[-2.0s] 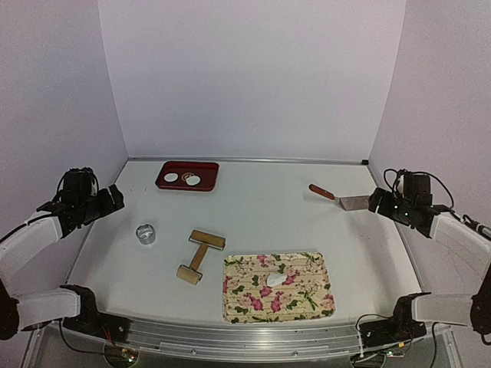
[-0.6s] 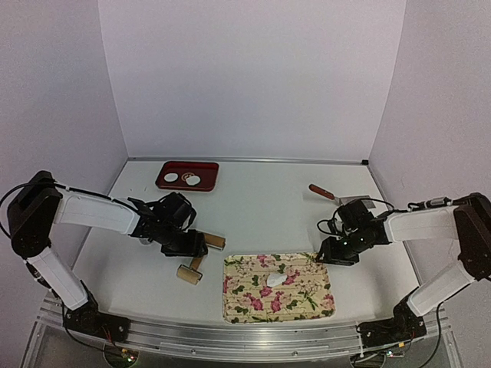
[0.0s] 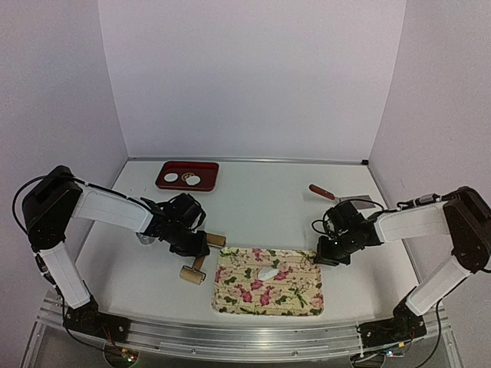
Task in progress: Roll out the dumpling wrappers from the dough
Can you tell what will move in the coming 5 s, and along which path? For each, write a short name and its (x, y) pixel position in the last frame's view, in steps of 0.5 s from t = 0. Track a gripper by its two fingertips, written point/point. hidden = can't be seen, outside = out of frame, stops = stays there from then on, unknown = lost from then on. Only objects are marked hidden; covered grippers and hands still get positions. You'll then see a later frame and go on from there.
wooden double-ended dough roller: (202, 255) (199, 244) (191, 242) (199, 241) (213, 246) (230, 253) (237, 247) (240, 203) (238, 176) (236, 177) (232, 186)
floral tray: (269, 281) (258, 267) stops
white dough piece: (268, 274) (261, 260) stops
left gripper: (208, 251)/(196, 255) (204, 247)/(193, 250) (196, 244)/(185, 246) (201, 243)/(196, 248) (211, 249)/(212, 256) (227, 253)/(229, 260) (234, 241)/(233, 248) (217, 195)/(209, 205) (215, 175)/(212, 189) (220, 176)/(219, 187) (219, 182)/(217, 192)
right gripper: (316, 258)/(314, 263) (310, 250)/(308, 256) (308, 242)/(307, 247) (282, 230)/(293, 236) (259, 227)/(277, 236) (249, 236)/(260, 247) (244, 234)/(251, 242) (249, 193)/(253, 200) (252, 168)/(254, 176) (249, 168)/(252, 177) (253, 180)/(255, 188)

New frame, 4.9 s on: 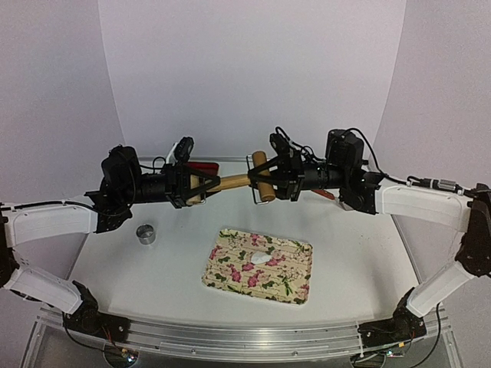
wooden double-ended dough roller: (235, 182) (218, 211) (212, 227) (213, 238) (214, 248) (215, 251) (217, 253) (219, 255) (227, 255) (232, 257) (220, 248)
floral tray: (258, 266) (258, 266) (255, 269) (251, 273) (245, 276) (242, 275) (240, 275) (238, 275) (238, 275) (234, 276) (233, 276)
white dough piece: (261, 258) (261, 258) (257, 260) (251, 265) (244, 268) (241, 267) (240, 267) (239, 267) (239, 267) (236, 268) (226, 265)
left gripper: (220, 179)/(219, 189) (210, 202)/(205, 213) (208, 216)/(201, 226) (211, 227)/(202, 237) (214, 237)/(203, 246) (214, 240)/(205, 249) (216, 243)/(207, 250) (218, 246)/(210, 251) (226, 247)/(219, 251) (232, 249)/(225, 254) (224, 238)/(215, 242)
right gripper: (248, 173)/(250, 182) (283, 226)/(289, 232) (294, 247)/(300, 252) (294, 254)/(297, 260) (289, 257)/(292, 264) (285, 256)/(287, 263) (283, 256)/(285, 262) (281, 255)/(283, 262) (281, 255)/(283, 262) (276, 256)/(279, 263) (276, 256)/(278, 263)

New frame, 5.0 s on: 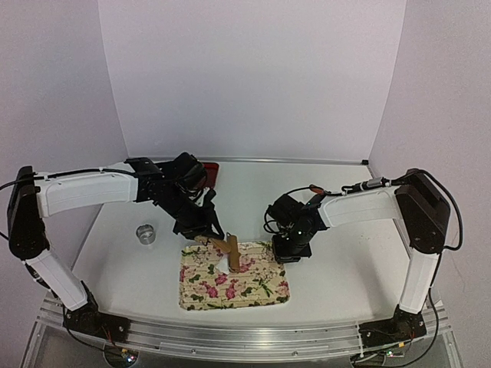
wooden double-ended dough roller: (219, 247) (206, 250) (205, 252) (212, 240) (211, 246) (211, 248) (213, 248) (218, 248) (220, 248) (219, 245) (214, 248)
white dough piece: (226, 265) (224, 265) (226, 265) (226, 265) (229, 264) (230, 264) (232, 264) (234, 264) (237, 264) (229, 267) (226, 268)
left gripper: (223, 237)/(214, 241) (209, 241)/(200, 245) (208, 243)/(200, 248) (216, 231)/(206, 235) (214, 237)/(205, 240) (216, 238)/(207, 242) (219, 238)/(209, 242) (223, 238)/(214, 242) (224, 239)/(216, 243) (223, 236)/(215, 239) (219, 238)/(211, 243)

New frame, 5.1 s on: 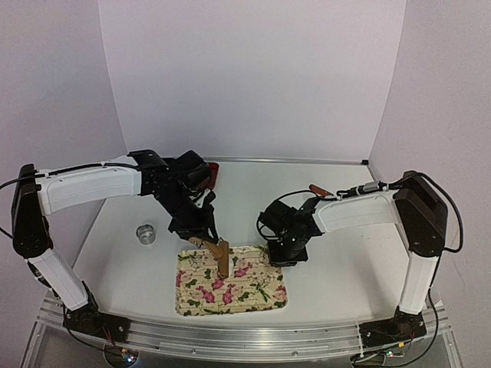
wooden double-ended dough roller: (213, 250) (213, 252) (213, 254) (211, 255) (203, 254) (201, 249) (212, 252) (211, 255) (211, 256) (209, 257) (200, 262)
left gripper: (218, 240)/(209, 245) (218, 244)/(210, 248) (218, 246)/(210, 249) (213, 248)/(205, 251) (206, 247)/(198, 251) (206, 241)/(197, 244) (215, 242)/(206, 246) (214, 245)/(205, 249) (214, 246)/(205, 250) (212, 248)/(203, 252) (200, 253)/(192, 258)

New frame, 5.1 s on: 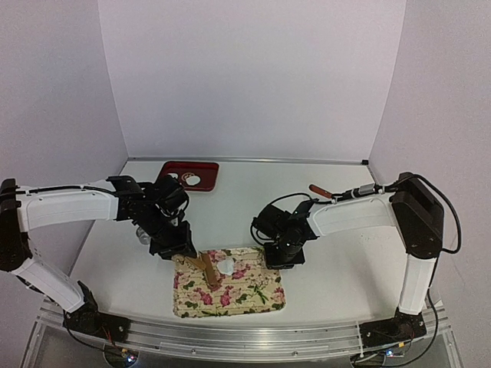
wooden double-ended dough roller: (197, 263) (190, 258) (199, 248) (198, 250) (198, 251) (198, 253) (200, 254) (202, 255) (206, 260) (212, 263) (212, 253)
white dough piece: (226, 267) (222, 267) (219, 265) (216, 265) (213, 264) (212, 264) (213, 264) (214, 265) (216, 265) (219, 265) (222, 265)
left gripper: (196, 255)/(189, 259) (195, 250)/(185, 254) (203, 243)/(195, 246) (202, 244)/(194, 248) (201, 246)/(193, 249) (203, 248)/(194, 252) (205, 250)/(196, 253) (207, 251)/(198, 254) (210, 255)/(202, 257) (214, 257)/(206, 259) (216, 246)/(208, 249)
right gripper: (267, 262)/(269, 269) (265, 260)/(268, 267) (262, 257)/(265, 264) (258, 255)/(261, 261) (254, 253)/(258, 259) stops

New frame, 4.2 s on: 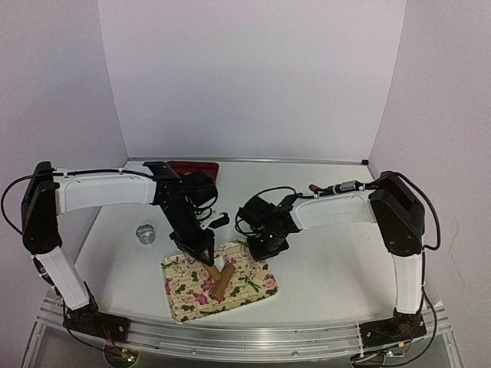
wooden double-ended dough roller: (211, 268) (212, 259) (213, 250) (214, 240) (215, 243) (217, 249) (218, 250) (217, 250) (214, 250) stops
left gripper: (213, 263)/(206, 265) (215, 252)/(207, 255) (217, 242)/(208, 245) (218, 231)/(210, 235) (218, 235)/(209, 239) (218, 241)/(209, 245) (219, 243)/(211, 247) (217, 244)/(209, 247) (214, 244)/(206, 247) stops

